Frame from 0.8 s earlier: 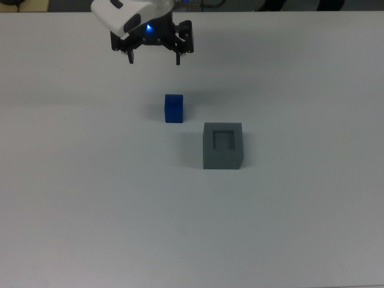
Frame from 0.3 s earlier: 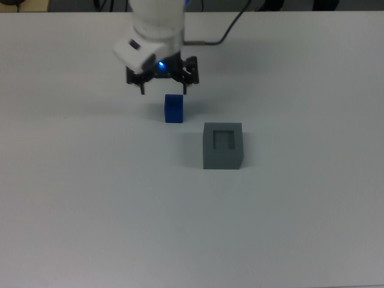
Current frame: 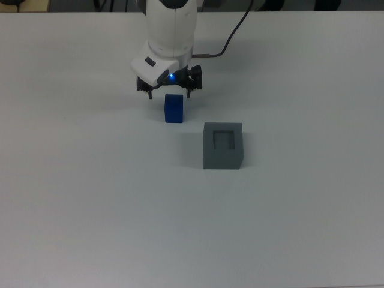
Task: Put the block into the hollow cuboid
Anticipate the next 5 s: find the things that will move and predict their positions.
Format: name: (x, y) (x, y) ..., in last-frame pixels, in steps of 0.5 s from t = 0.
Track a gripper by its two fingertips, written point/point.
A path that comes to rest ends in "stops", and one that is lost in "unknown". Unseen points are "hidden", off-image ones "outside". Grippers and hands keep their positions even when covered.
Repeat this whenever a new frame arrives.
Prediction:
blue block: (174, 109) (173, 109) (172, 108) (181, 104) (205, 110) (223, 125) (224, 129) (225, 132) (225, 134) stops
gripper: (153, 97)/(188, 95) (154, 104)/(184, 103) (164, 107)/(182, 107) (166, 96)/(187, 96) (204, 104)/(225, 103) (215, 117)/(236, 120) (215, 121)/(235, 123) (216, 124)/(236, 126) (216, 129)/(236, 130) (212, 130)/(242, 130) (200, 81)/(241, 82)

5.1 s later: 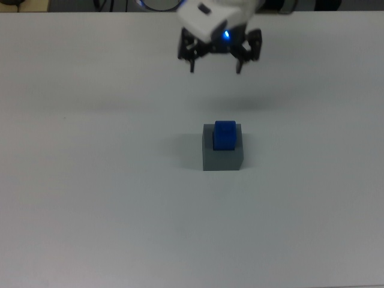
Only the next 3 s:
gripper: (193, 68)/(235, 69) (113, 14)/(159, 14) (107, 9)/(153, 9) (107, 9)/(154, 9) (96, 9)/(144, 10) stops

